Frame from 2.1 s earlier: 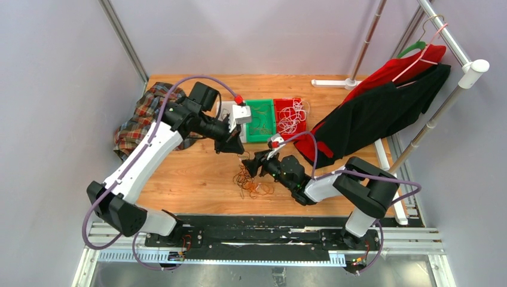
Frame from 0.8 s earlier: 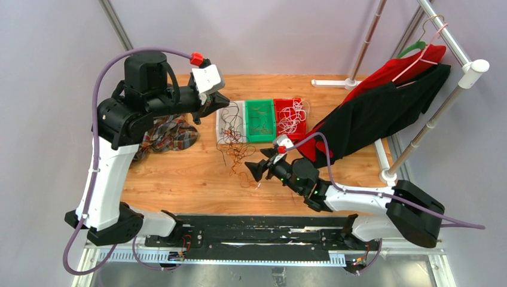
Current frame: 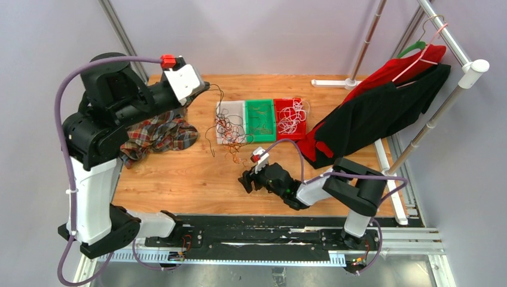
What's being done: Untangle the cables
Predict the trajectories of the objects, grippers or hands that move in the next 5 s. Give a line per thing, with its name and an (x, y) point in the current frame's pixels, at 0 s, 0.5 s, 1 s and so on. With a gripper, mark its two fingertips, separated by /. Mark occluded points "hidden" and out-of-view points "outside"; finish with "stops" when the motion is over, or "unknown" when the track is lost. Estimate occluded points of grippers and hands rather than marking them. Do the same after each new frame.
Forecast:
orange cable: (231, 140) (207, 111) (201, 82) (211, 116) (227, 147) (285, 104) (354, 50) (364, 31) (301, 41) (268, 69) (259, 101)
black cable: (223, 128) (201, 99) (187, 67) (196, 111) (210, 155) (215, 165) (212, 171) (213, 178) (215, 178) stops
black cable: (227, 134) (212, 114) (208, 86) (209, 119) (217, 152) (228, 154) (228, 160) (225, 174) stops
orange cable: (233, 144) (210, 114) (204, 85) (207, 119) (218, 153) (245, 141) (249, 146) (232, 173) (221, 181) stops
robot's left gripper: (210, 86)/(210, 86) (164, 39)/(164, 39) outside outside (180, 127)/(180, 127) (169, 183)/(169, 183) (163, 187)/(163, 187) (162, 188)/(162, 188) (174, 163)/(174, 163) (184, 150)/(184, 150) (187, 147)/(187, 147)
robot's right gripper: (239, 179)/(250, 169) (261, 171)/(261, 171) (306, 169)/(307, 170) (324, 171)/(324, 171) (285, 120)/(285, 120) (307, 63)/(307, 63) (367, 26)/(368, 26) outside (313, 8)/(314, 8) (263, 48)/(263, 48) (261, 81)/(262, 81)

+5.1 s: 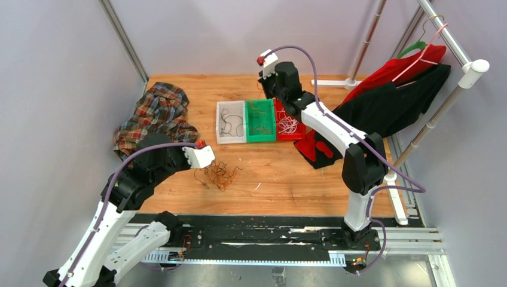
orange cable: (258, 104) (260, 117) (262, 125) stops
black cable: (216, 174) (216, 173) (215, 171) (215, 169) (215, 167) (215, 159) (213, 151) (207, 138) (190, 97) (159, 30) (159, 40)
black cable: (222, 174) (221, 174) (220, 174) (220, 173) (221, 172) (220, 165) (218, 161) (223, 170) (223, 177) (195, 171) (207, 165)
orange cable: (221, 178) (221, 178) (220, 178) (221, 178) (222, 177) (222, 169) (221, 165) (226, 174) (229, 179) (196, 170) (208, 166)
robot's left gripper: (187, 147)/(187, 147) (189, 145)/(189, 145) (192, 141)/(192, 141) (199, 136)/(199, 136) (197, 138)/(197, 138) (194, 141)/(194, 141) (200, 137)/(200, 137) (185, 101)/(185, 101) (155, 44)/(155, 44) outside outside
robot's right gripper: (262, 84)/(263, 84) (259, 106)/(259, 106) (252, 118)/(262, 109) (232, 122)/(243, 107) (202, 150)/(212, 133) (205, 134)/(212, 125) (203, 135)/(212, 126) (223, 157)/(231, 151) (232, 162)/(239, 157) (238, 167)/(246, 162) (207, 149)/(220, 135)

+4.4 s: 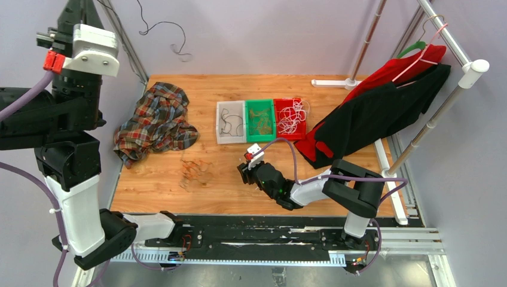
black cable: (159, 29) (159, 38) (161, 48) (167, 56) (144, 42) (154, 63) (204, 123) (215, 110) (227, 100) (228, 96) (229, 104)
black cable: (194, 172) (205, 166) (216, 162) (227, 170) (238, 174) (244, 171) (251, 167) (254, 173) stops
orange cable: (195, 170) (207, 166) (219, 165) (230, 175) (244, 174) (250, 171) (251, 169) (251, 178) stops
robot's left gripper: outside outside outside outside outside outside (191, 98)/(191, 98) (199, 63)/(199, 63) (216, 57)/(216, 57) (221, 56)/(221, 56) (220, 71)/(220, 71)
robot's right gripper: (237, 167)/(245, 161) (214, 152)/(227, 139) (187, 150)/(198, 134) (218, 154)/(223, 149) (239, 172)/(248, 165) (246, 164)/(250, 161) (253, 154)/(253, 154) (256, 166)/(257, 164) stops

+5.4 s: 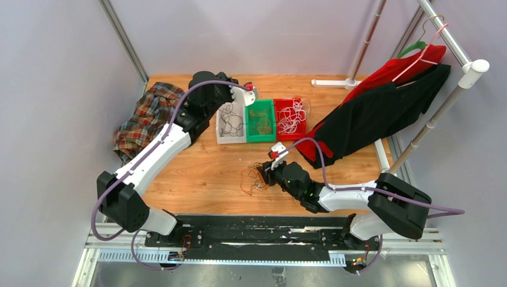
black cable: (231, 113) (231, 120) (232, 125) stops
robot's left gripper: (222, 74)/(222, 74) (229, 88)/(229, 88) (235, 100)/(235, 100) (234, 106)/(234, 106) (236, 101)/(239, 106) (230, 98)/(239, 116) (241, 150)/(246, 168) (251, 161)/(253, 179) (254, 164)/(254, 171) (252, 161)/(249, 178) (256, 158)/(253, 170)
robot's right gripper: (258, 167)/(262, 164) (260, 164)/(265, 161) (266, 163)/(271, 161) (269, 163)/(274, 160) (272, 162)/(277, 160) (274, 162)/(279, 159) (273, 165)/(279, 162) (277, 166)/(282, 164) (281, 165)/(286, 163) stops

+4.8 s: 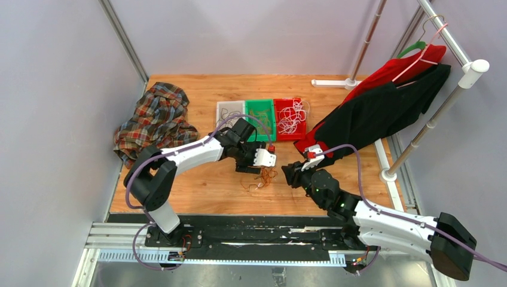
black cable: (262, 174) (263, 172) (258, 166) (246, 160) (237, 151) (241, 138) (235, 118) (233, 99) (232, 91) (229, 87) (225, 75)
orange cable: (260, 178) (260, 176) (258, 171) (244, 174) (252, 174) (243, 169) (239, 159) (238, 158) (237, 159) (237, 158) (248, 166)
robot's left gripper: (256, 156)/(252, 171) (252, 165)/(252, 165) (246, 159)/(246, 159) (238, 155)/(238, 155) (237, 142)/(237, 142) (226, 108)/(226, 108) (223, 99)/(223, 99) (216, 93)/(216, 93) (215, 93)/(215, 93) (214, 92)/(214, 92) (207, 74)/(207, 74)
robot's right gripper: (283, 165)/(288, 164) (285, 165)/(290, 164) (271, 162)/(281, 157) (249, 153)/(259, 147) (239, 154)/(246, 149) (248, 162)/(252, 161) (247, 162)/(258, 155) (259, 165)/(269, 155) (230, 157)/(241, 145) (232, 151)/(237, 146) (249, 169)/(250, 169)

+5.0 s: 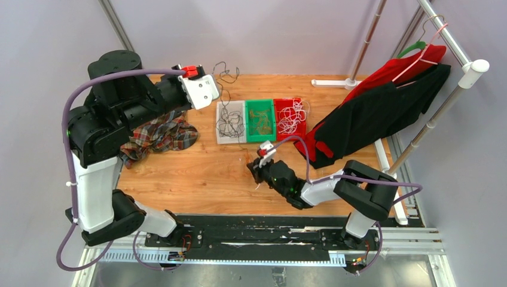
black cable: (225, 78) (225, 48) (231, 115) (232, 121) stops
orange cable: (248, 165) (247, 179) (253, 176) (262, 173) (267, 171) (268, 169) (268, 161) (265, 145) (253, 130) (229, 139) (230, 151)
robot's left gripper: (208, 78)/(208, 78) (212, 47)/(212, 47) (233, 91)/(233, 91) (225, 97)/(225, 97) (220, 105)/(220, 105) (226, 115)/(226, 115) (224, 101)/(232, 120) (216, 84)/(234, 105) (229, 126)/(239, 141) (230, 127)/(230, 127) (220, 125)/(220, 125)
robot's right gripper: (247, 164)/(247, 164) (252, 182)/(253, 182) (260, 174)/(260, 174) (270, 173)/(271, 173) (273, 172)/(274, 172) (275, 170)/(275, 169) (278, 163)/(279, 163) (267, 143)/(268, 143) (254, 137)/(254, 137) (261, 135)/(262, 133) (257, 135)/(267, 124)

